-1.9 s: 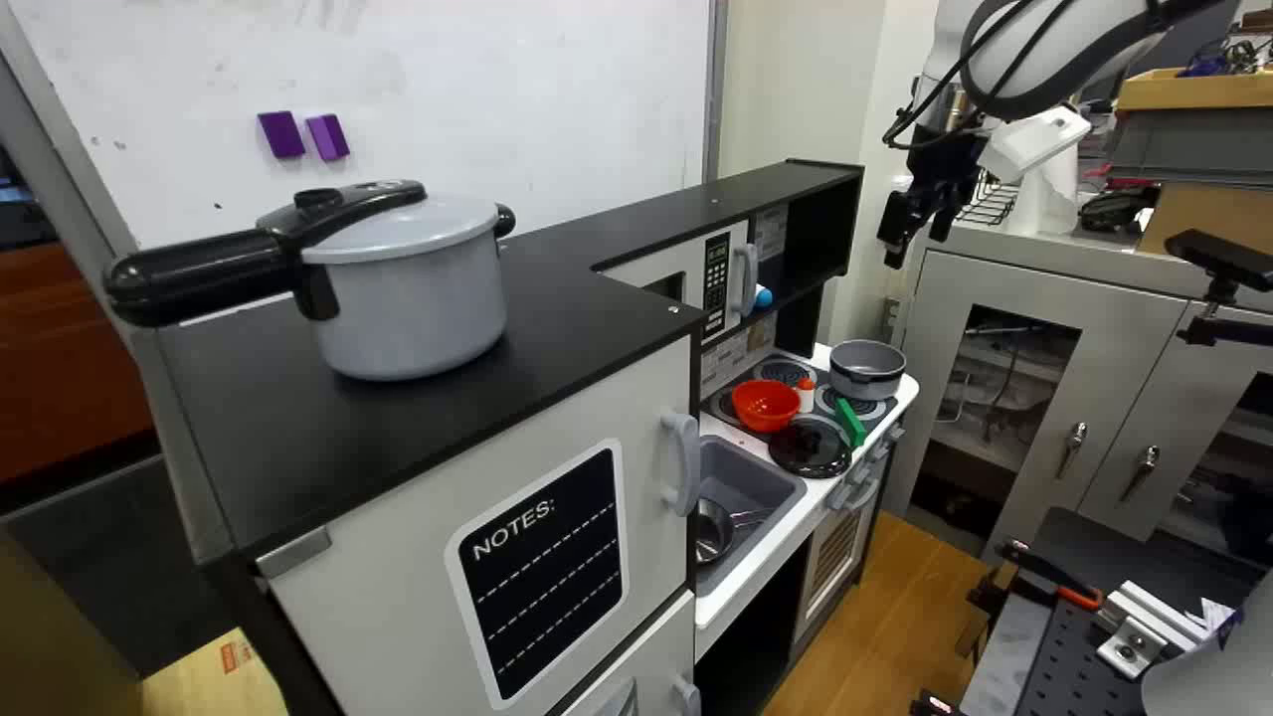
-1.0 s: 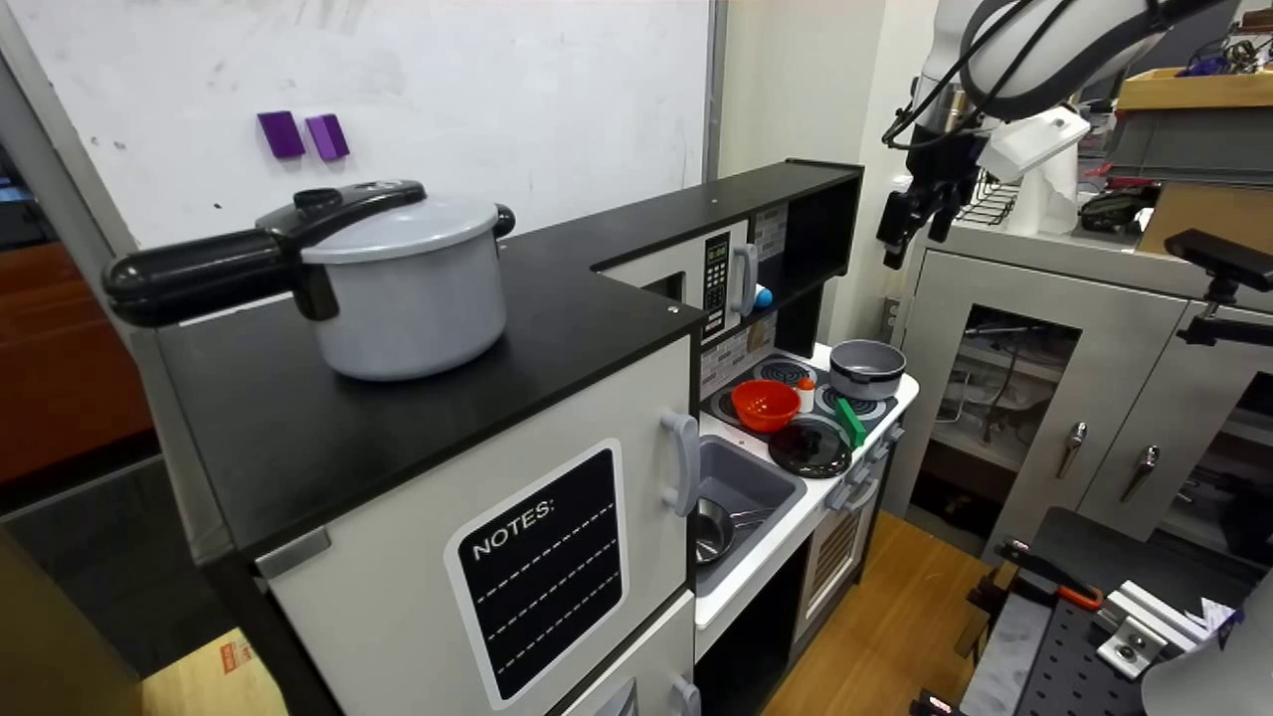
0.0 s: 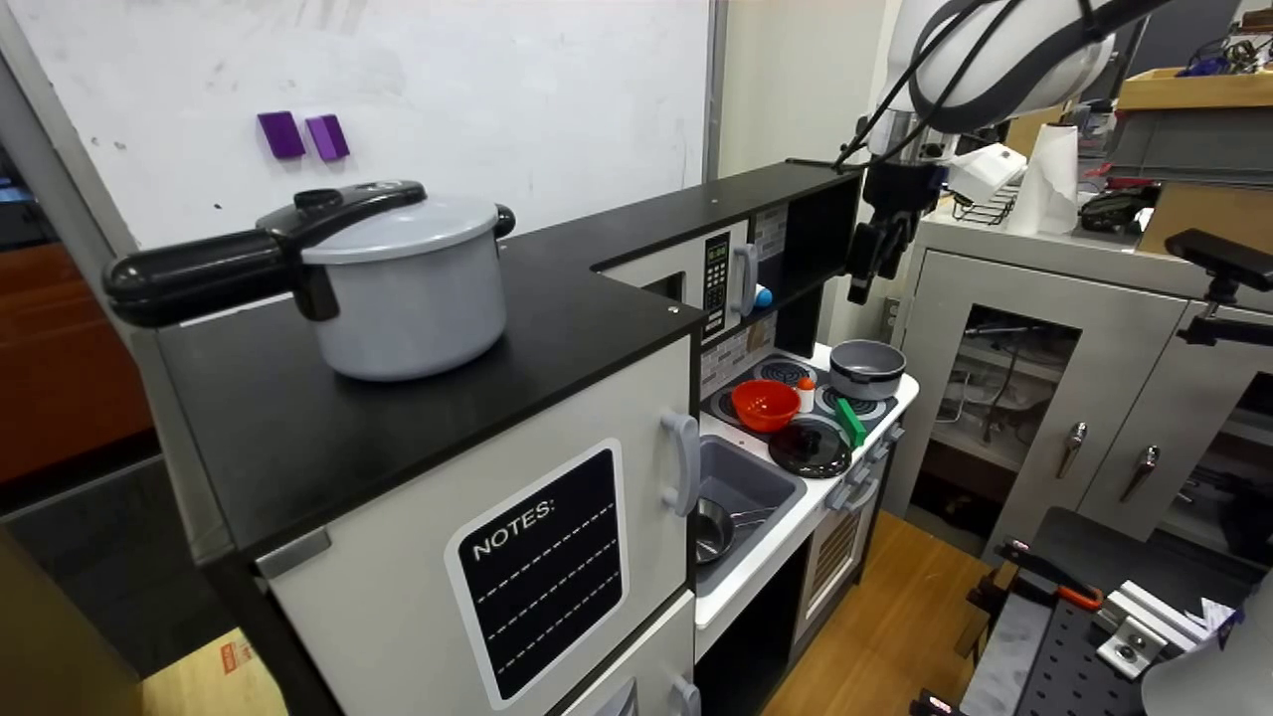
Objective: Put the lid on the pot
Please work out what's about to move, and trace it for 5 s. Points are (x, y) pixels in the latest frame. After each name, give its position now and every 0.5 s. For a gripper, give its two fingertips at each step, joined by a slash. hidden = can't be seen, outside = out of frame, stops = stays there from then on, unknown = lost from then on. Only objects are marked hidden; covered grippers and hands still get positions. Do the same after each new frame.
gripper: (883, 275)/(858, 298) (886, 295)/(865, 318) (892, 335)/(875, 358) (875, 348)/(860, 372) (878, 367)/(864, 392) (860, 397)/(844, 423) (837, 403)/(817, 427) (827, 407)/(805, 430) (823, 409)/(800, 432) (826, 415)/(802, 438) (832, 423)/(807, 446)

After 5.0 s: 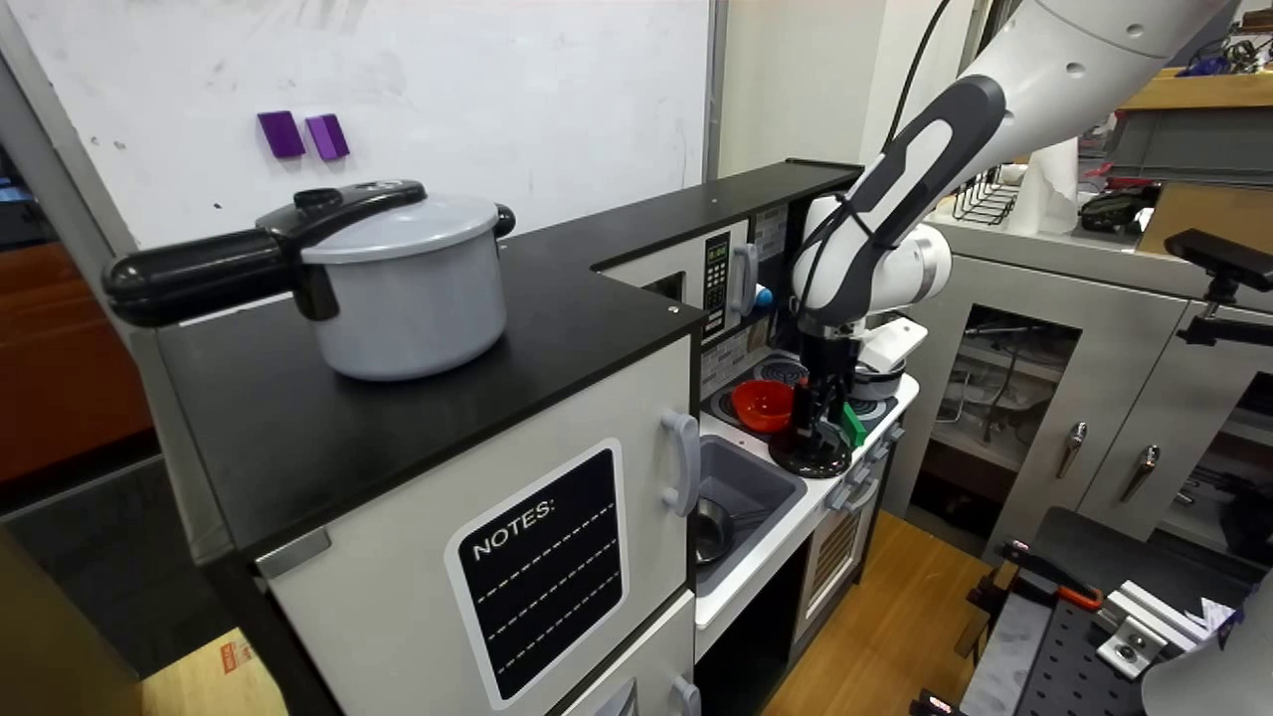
black pot lid: (810, 445) (810, 445) (810, 446) (810, 447) (811, 446) (824, 433) (841, 415) (861, 377) (859, 332) (874, 302) (882, 304)
gripper: (832, 423)/(807, 446) (826, 425)/(802, 449) (828, 430)/(801, 454) (820, 434)/(805, 448) (818, 436)/(808, 444) (813, 416)/(804, 425) (852, 399)/(845, 410) (877, 360)/(867, 368) (871, 320)/(858, 325) (888, 291)/(872, 295) (897, 294)/(878, 296)

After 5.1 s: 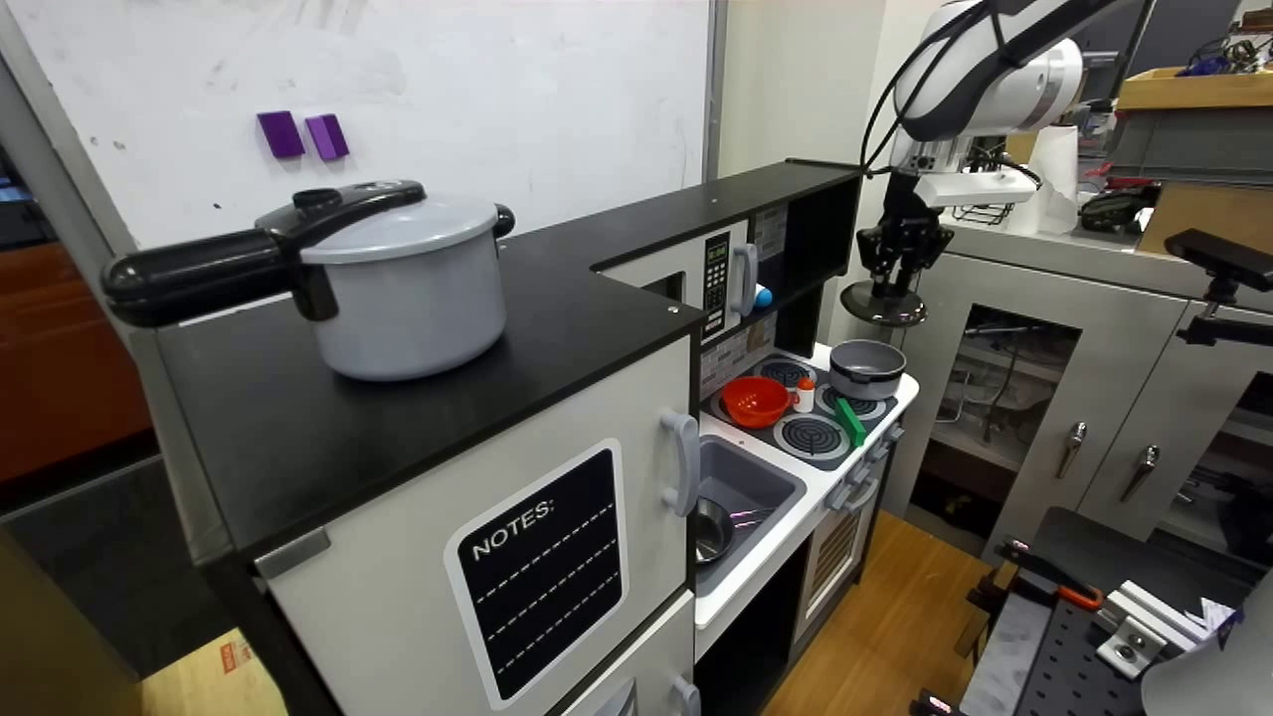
black pot lid: (883, 304) (891, 304) (899, 301) (899, 301) (889, 307) (880, 313) (866, 324) (865, 326) (867, 326) stops
gripper: (898, 294)/(879, 296) (904, 296)/(884, 297) (918, 293)/(897, 291) (918, 293)/(897, 289) (914, 294)/(893, 291) (914, 295)/(893, 292) (868, 326)/(847, 324) (881, 316)/(860, 315) (877, 319)/(857, 317) (878, 323)/(858, 320) (890, 323)/(870, 319)

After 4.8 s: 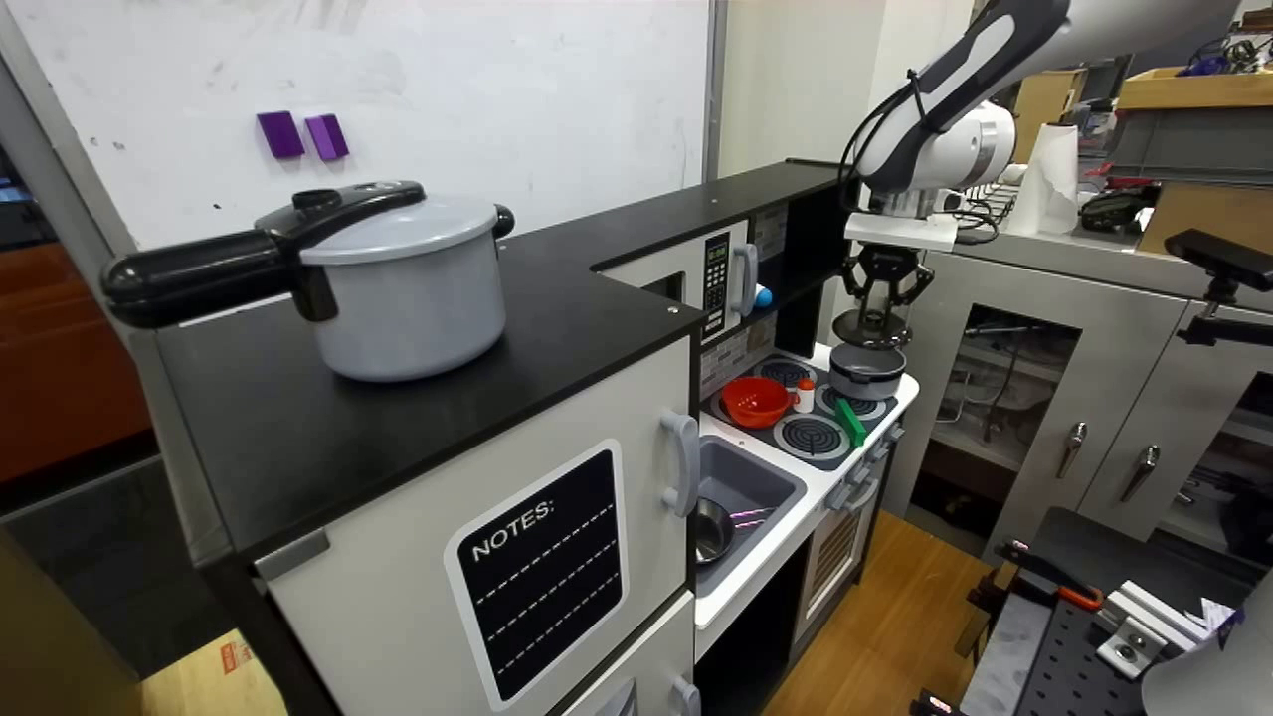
black pot lid: (871, 330) (874, 338) (877, 346) (879, 350) (882, 354) (881, 354) (875, 351) (869, 347) (867, 343) (868, 348) (871, 362)
gripper: (884, 324)/(863, 320) (893, 326)/(872, 322) (888, 339)/(868, 336) (887, 343)/(867, 340) (892, 349)/(872, 346) (891, 346)/(871, 342) (887, 347)/(867, 344) (878, 341)/(859, 337) (874, 341)/(855, 337) (874, 339)/(856, 334) (883, 358)/(865, 354)

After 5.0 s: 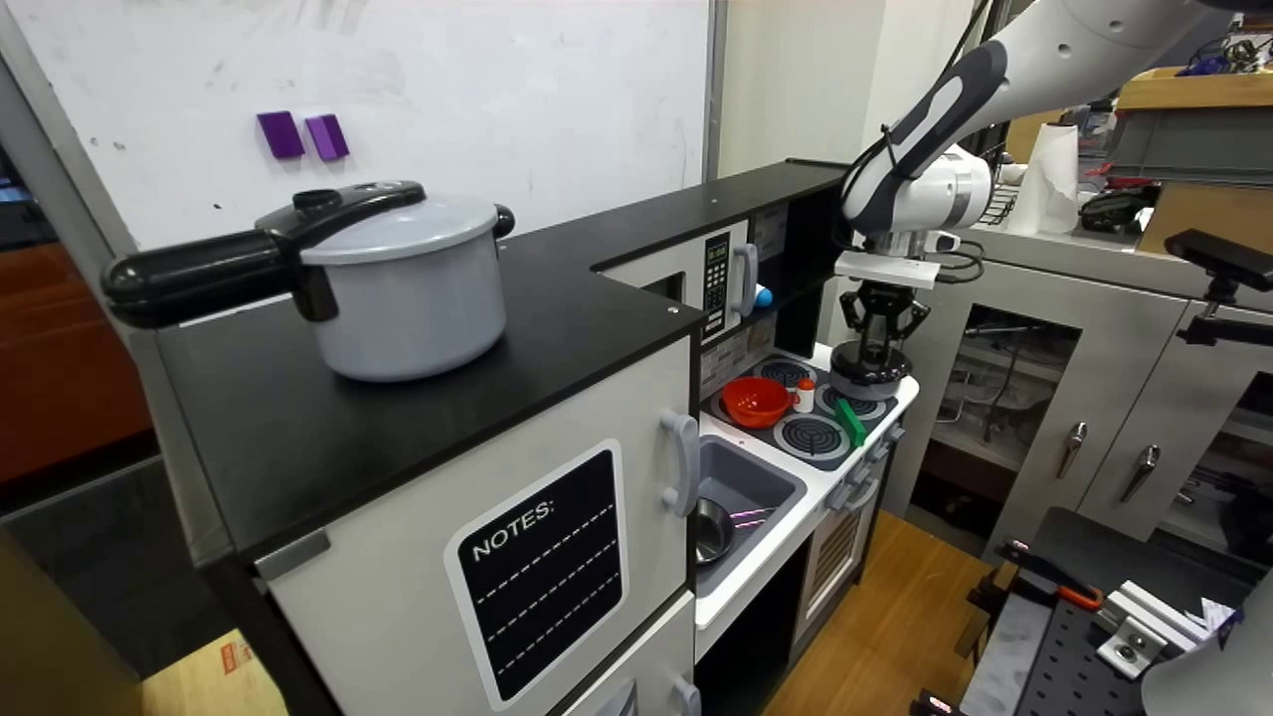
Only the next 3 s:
gripper: (883, 358)/(865, 354) (884, 358)/(865, 353) (884, 356)/(865, 352) (891, 356)/(858, 348) (908, 354)/(852, 345) (940, 361)/(875, 355) (969, 367)/(902, 363)

